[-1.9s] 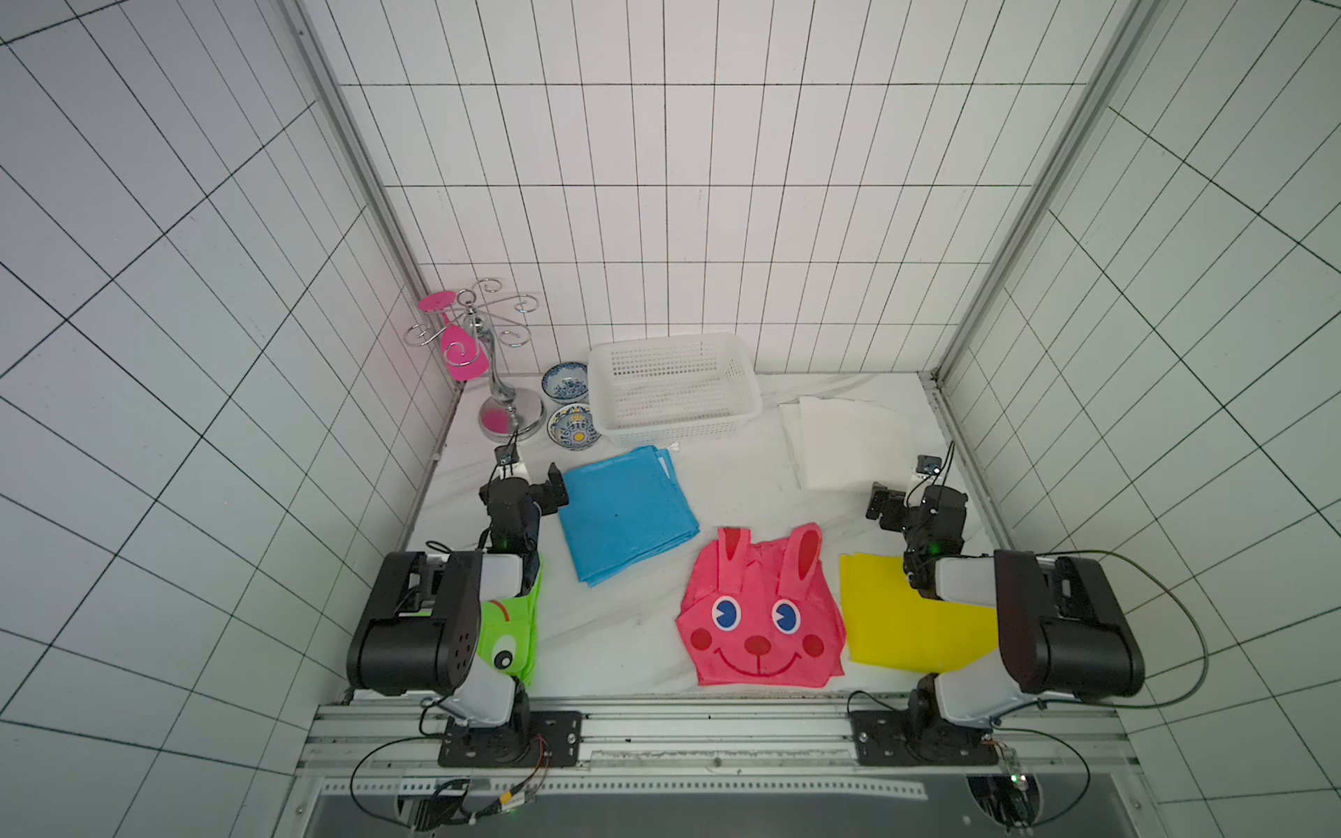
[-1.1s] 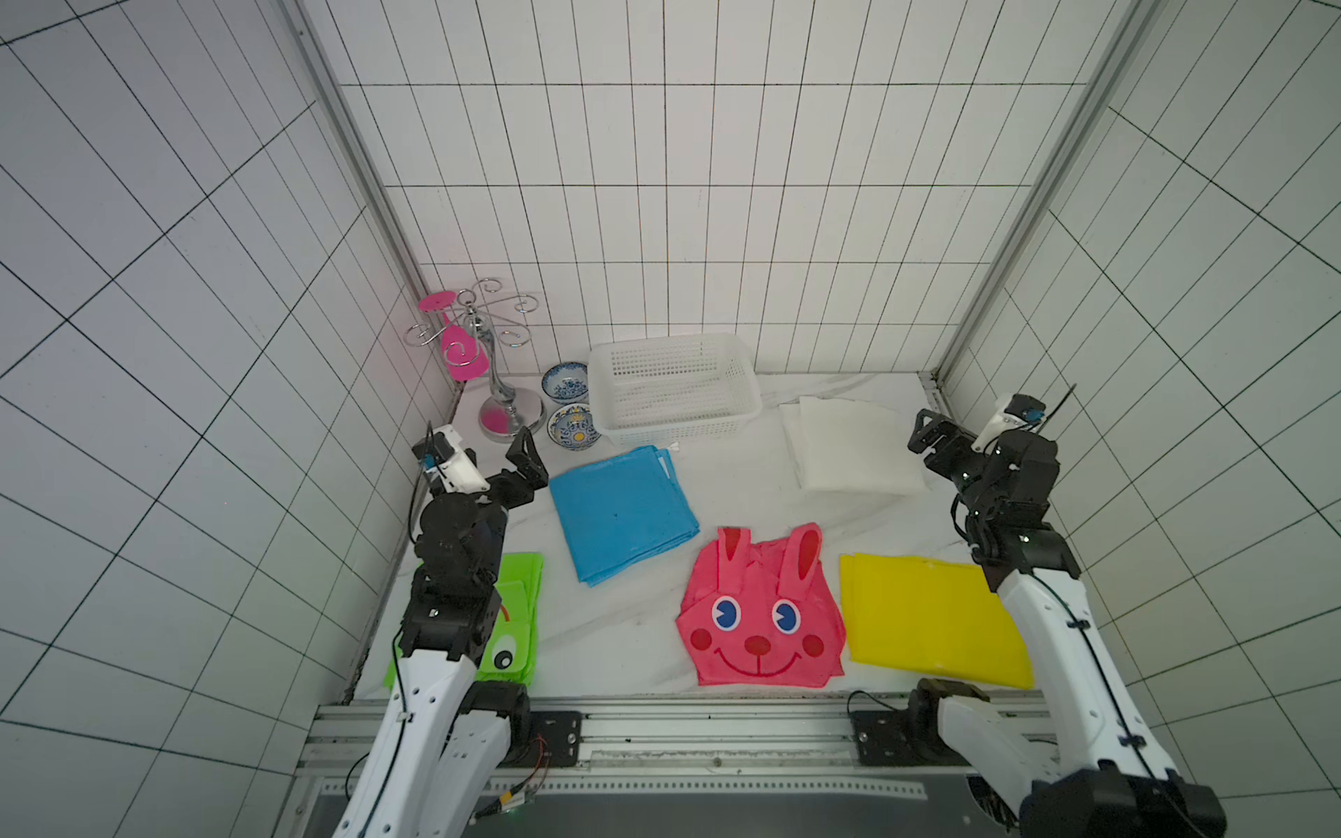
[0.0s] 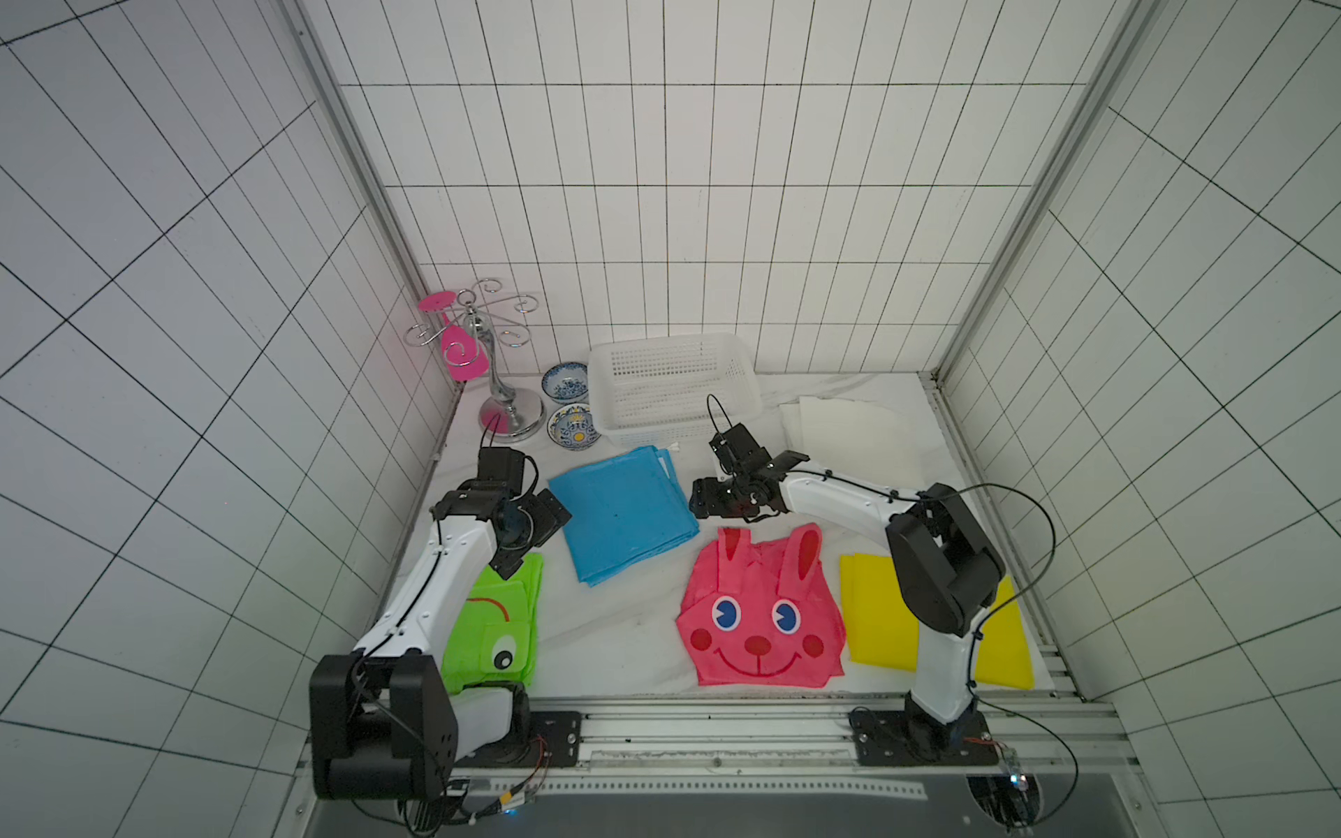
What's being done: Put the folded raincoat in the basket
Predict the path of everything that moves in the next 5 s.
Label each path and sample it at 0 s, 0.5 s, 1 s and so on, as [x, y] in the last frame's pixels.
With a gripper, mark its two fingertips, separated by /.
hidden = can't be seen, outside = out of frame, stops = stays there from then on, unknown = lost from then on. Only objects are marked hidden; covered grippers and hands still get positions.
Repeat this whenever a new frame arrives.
blue folded raincoat: [624, 511] [620, 511] [612, 514] [604, 517] [606, 517] [608, 520] [619, 534] [630, 548] stops
robot's left gripper: [521, 558]/[561, 519] [517, 567]/[554, 525] [525, 567]/[562, 525] [538, 572]/[576, 532] [553, 571]/[593, 535] [553, 573]/[593, 537] [563, 591]/[603, 555] [567, 594]/[606, 559] [566, 550]/[603, 522] [564, 526]/[607, 503] [561, 582]/[607, 553]
robot's right gripper: [690, 507]/[722, 506] [674, 514]/[698, 515] [656, 528]/[663, 529] [646, 532]/[666, 534] [682, 482]/[708, 487] [658, 476]/[679, 482] [672, 485]/[673, 485] [702, 503]/[703, 503] [699, 516]/[700, 517] [692, 550]/[712, 552] [713, 504]/[743, 505]

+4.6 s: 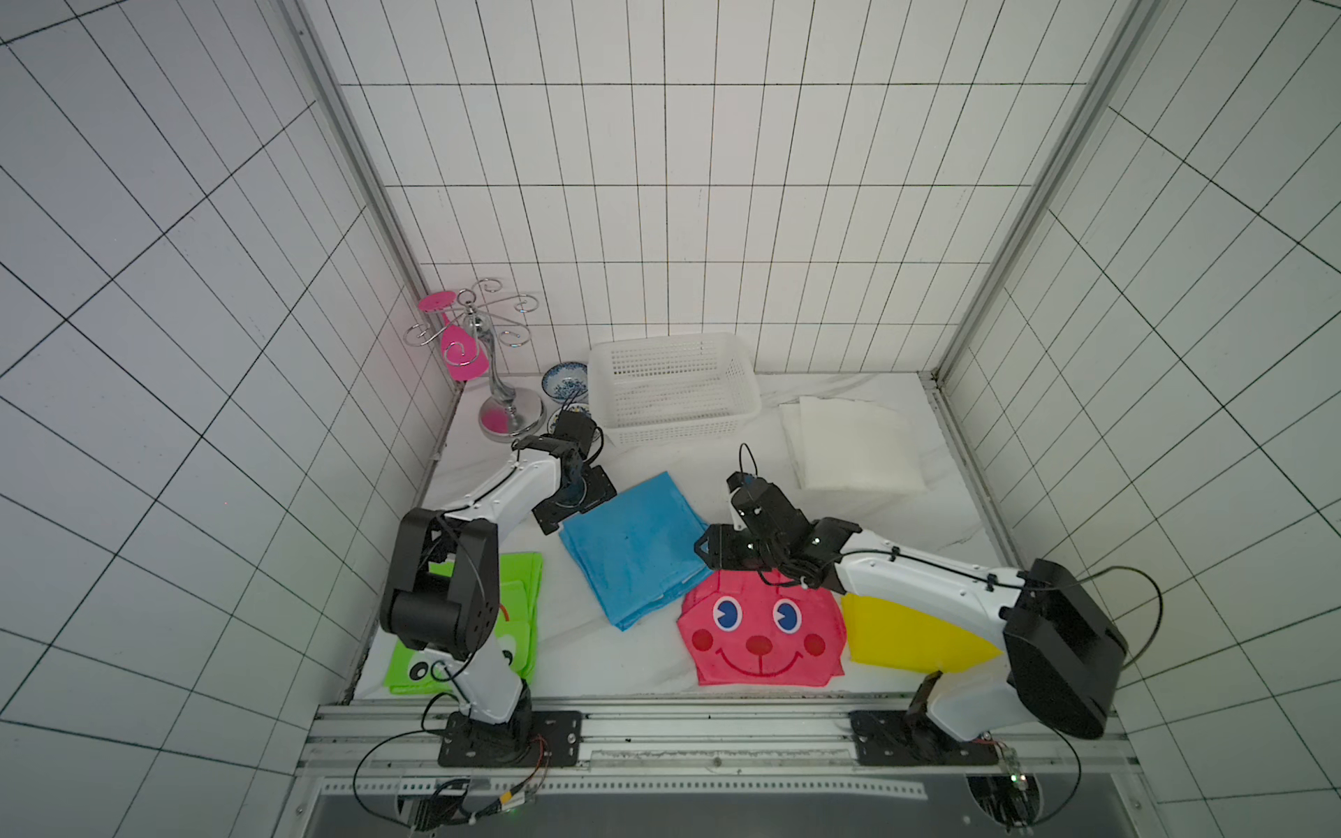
blue folded raincoat: [639, 549] [641, 549] [642, 549] [643, 549] [624, 552] [620, 548] [622, 541] [654, 507] [666, 503] [650, 483] [634, 463]
robot's left gripper: [558, 524]/[602, 499] [566, 601]/[614, 574] [607, 572]/[657, 566] [632, 559]/[682, 570] [631, 554]/[677, 557] [636, 554]/[680, 556] [650, 528]/[697, 545] [645, 526]/[691, 553] [650, 520]/[694, 551] [665, 517]/[672, 522] [653, 502]/[655, 503]
robot's right gripper: [696, 546]/[717, 547] [715, 508]/[745, 509] [693, 513]/[721, 514] [684, 532]/[707, 536] [669, 530]/[683, 538] [667, 532]/[668, 532] [672, 516]/[672, 516] [693, 486]/[694, 487] [703, 482]/[703, 482] [708, 482]/[708, 482] [710, 457]/[720, 485]

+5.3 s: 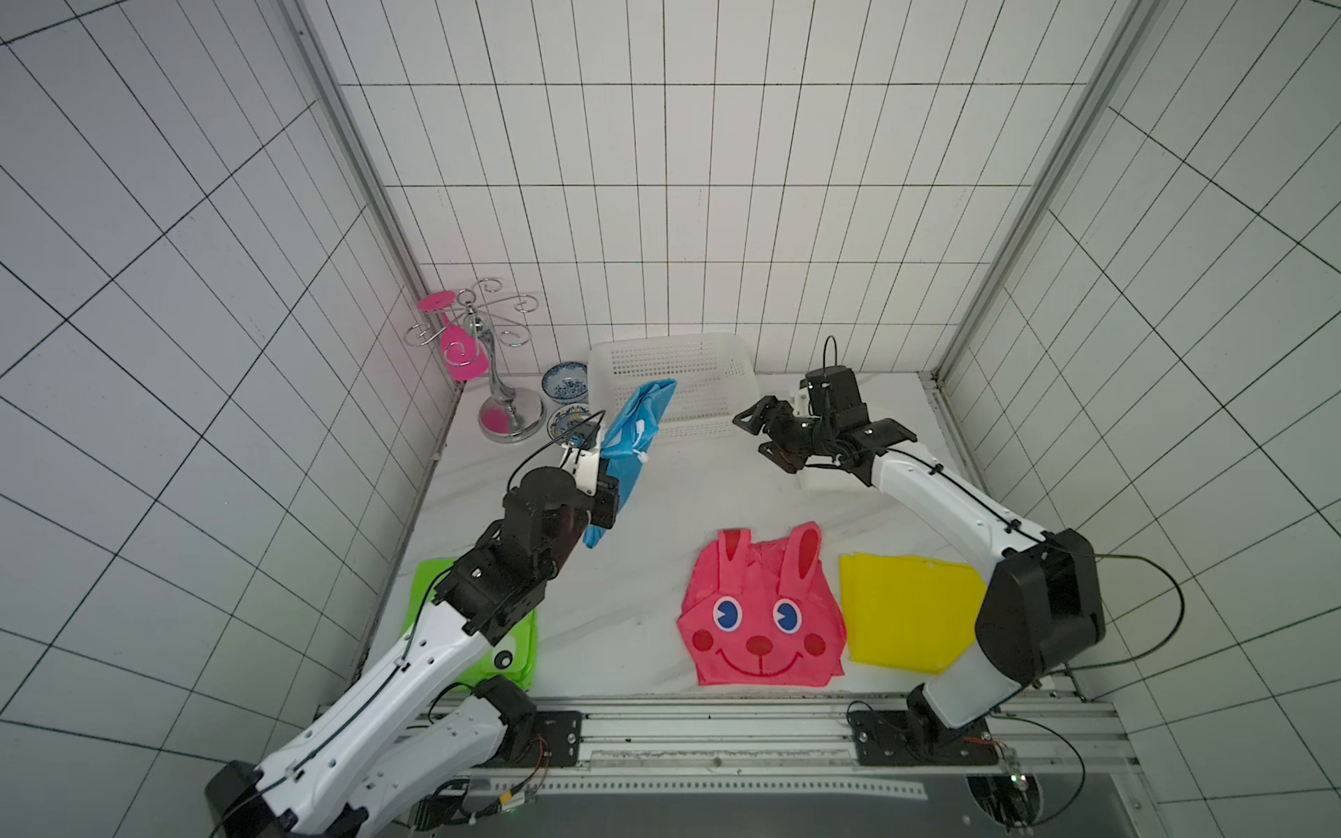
blue folded raincoat: [624, 450] [595, 440] [579, 440] [584, 442] [590, 442] [599, 445] [613, 445] [624, 427] [662, 409] [673, 400] [665, 391]
white plastic basket: [673, 383] [672, 383] [670, 381] [670, 381] [669, 381] [692, 400] [688, 433] [675, 463] stops
robot's left gripper: [605, 456]/[607, 456] [568, 437]/[570, 437] [563, 435]/[566, 435] [567, 436]/[569, 436] [573, 439]/[575, 439] [580, 441]/[582, 441] [592, 440]/[594, 441] [600, 421]/[602, 422] [629, 409]/[631, 411] [640, 397]/[642, 398] [638, 392]/[639, 394]
robot's right gripper: [736, 420]/[760, 447] [774, 404]/[808, 422] [760, 390]/[787, 404] [754, 392]/[778, 405] [747, 397]/[771, 408] [764, 437]/[778, 441] [774, 475]/[781, 477] [762, 485]/[776, 487] [759, 439]/[784, 452] [706, 365]/[720, 409] [672, 334]/[679, 379]

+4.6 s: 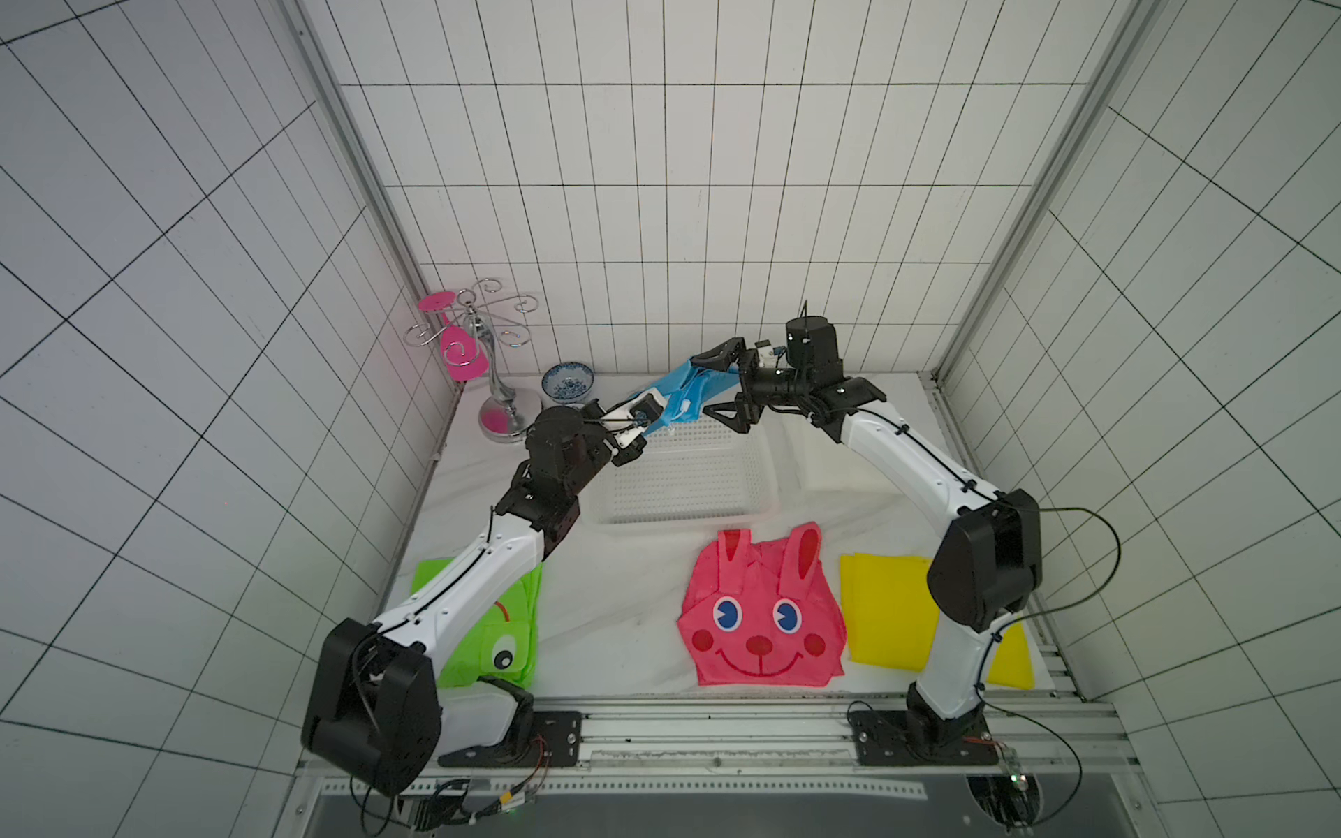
blue folded raincoat: [675, 398] [662, 390] [658, 352] [658, 387] [657, 417] [653, 425] [648, 434] [663, 456] [670, 480] stops
robot's left gripper: [643, 396]/[644, 398] [633, 385]/[634, 386] [632, 332]/[633, 333] [650, 393]/[650, 395] [655, 413]/[656, 415] [657, 446]/[658, 448] [658, 460]/[659, 462] [663, 456]/[677, 490] [600, 414]/[646, 432] [558, 471]/[597, 453] [568, 516]/[605, 497]
robot's right gripper: [691, 360]/[704, 406] [667, 328]/[673, 372] [671, 313]/[671, 353] [678, 353]/[681, 390] [691, 385]/[695, 401] [690, 424]/[696, 442] [681, 427]/[685, 441] [691, 451]/[691, 453] [700, 474]/[703, 479] [735, 475]/[755, 484] [718, 501]/[734, 499]

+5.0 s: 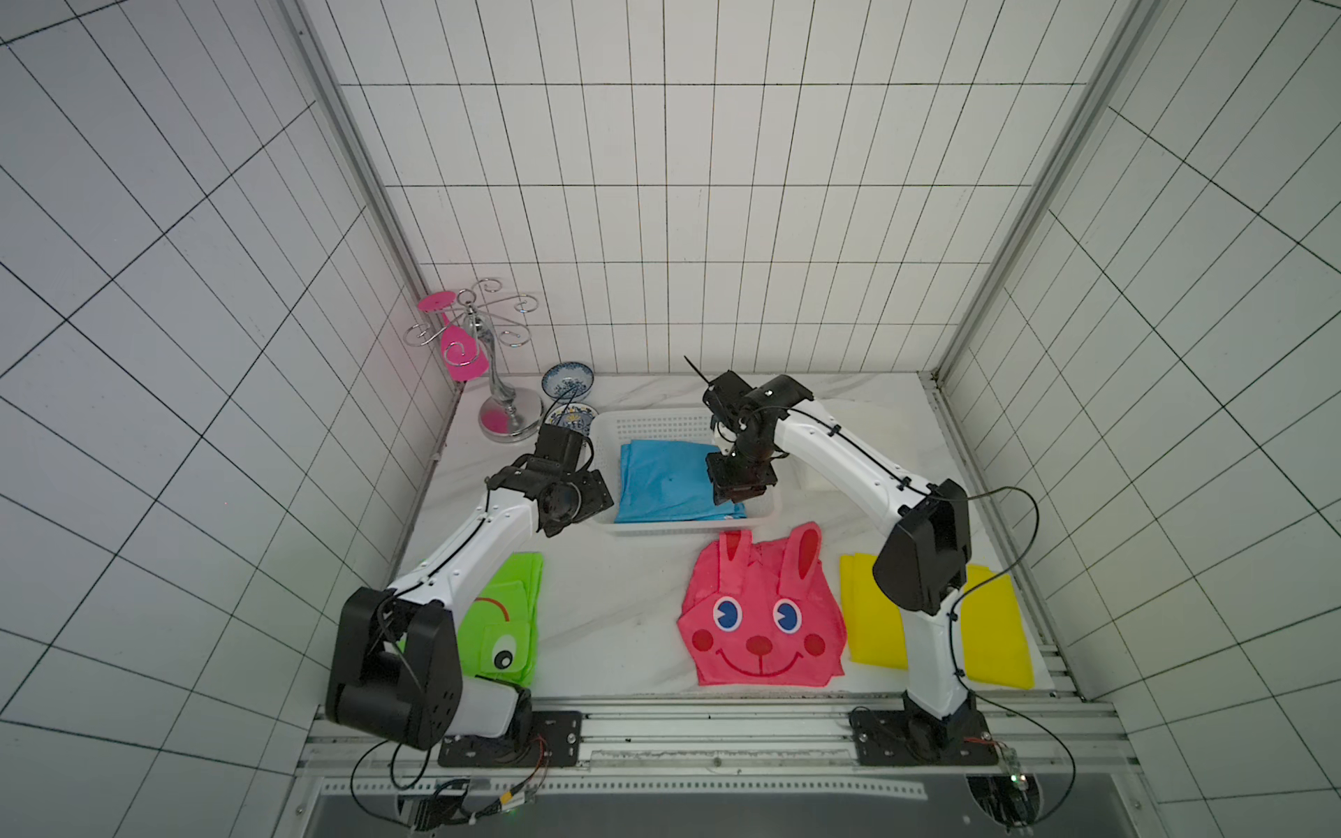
blue folded raincoat: [679, 480] [676, 478] [675, 478] [675, 478] [675, 478] [651, 463] stops
white plastic basket: [683, 469] [683, 471] [683, 471] [683, 471] [683, 471] [659, 455] stops
robot's left gripper: [568, 516]/[605, 497] [569, 527]/[603, 506] [564, 527]/[597, 504] [559, 514]/[594, 492] [591, 553]/[632, 539] [599, 550]/[638, 535] [610, 559]/[649, 546] [643, 601]/[683, 596] [649, 608]/[690, 608] [676, 609]/[716, 627] [704, 609]/[727, 661]
robot's right gripper: [718, 501]/[734, 499] [716, 523]/[722, 522] [723, 520]/[727, 518] [737, 477]/[758, 473] [787, 537]/[815, 538] [750, 489]/[770, 492] [767, 487]/[790, 490] [806, 592]/[835, 597] [823, 638]/[855, 650] [814, 657]/[832, 666] [806, 653]/[807, 653]

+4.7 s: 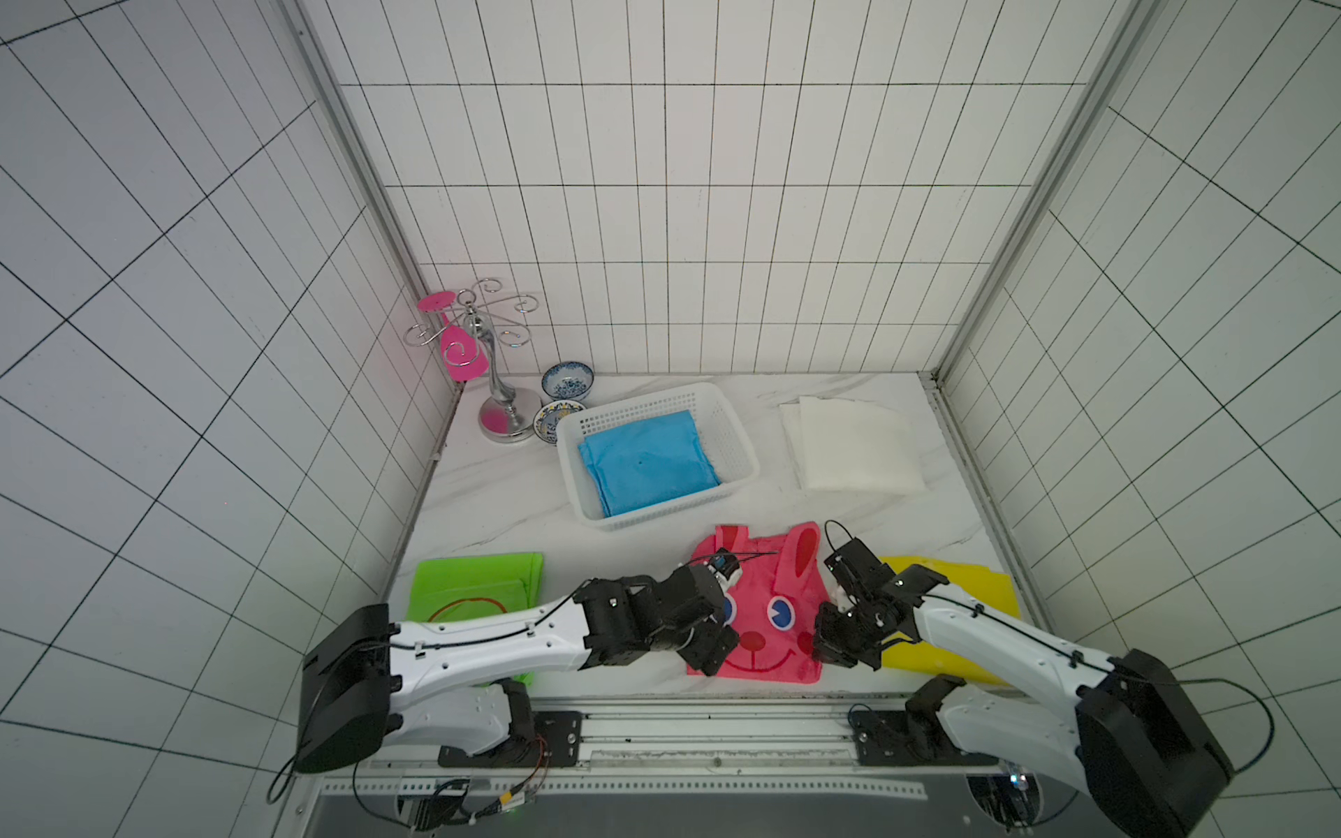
pink rabbit raincoat: [756, 608] [750, 599] [743, 591] [738, 583] [742, 578] [750, 550] [732, 478] [682, 422] [658, 416] [635, 409] [656, 422]
robot's left gripper: [699, 606]/[735, 640] [708, 615]/[724, 674] [711, 612]/[722, 667] [728, 615]/[728, 617] [728, 600]/[730, 602] [726, 584]/[727, 587] [702, 498]/[704, 501] [635, 416]/[637, 419] [609, 391]/[611, 393] [614, 424]/[616, 427] [610, 424]/[629, 450]
robot's right gripper: [815, 658]/[816, 658] [801, 648]/[801, 649] [793, 630]/[794, 630] [788, 613]/[793, 620] [791, 583]/[811, 623] [787, 552]/[787, 553] [770, 459]/[770, 460] [703, 392]/[703, 392] [669, 371]/[669, 372] [670, 399]/[670, 399] [694, 414]/[695, 415]

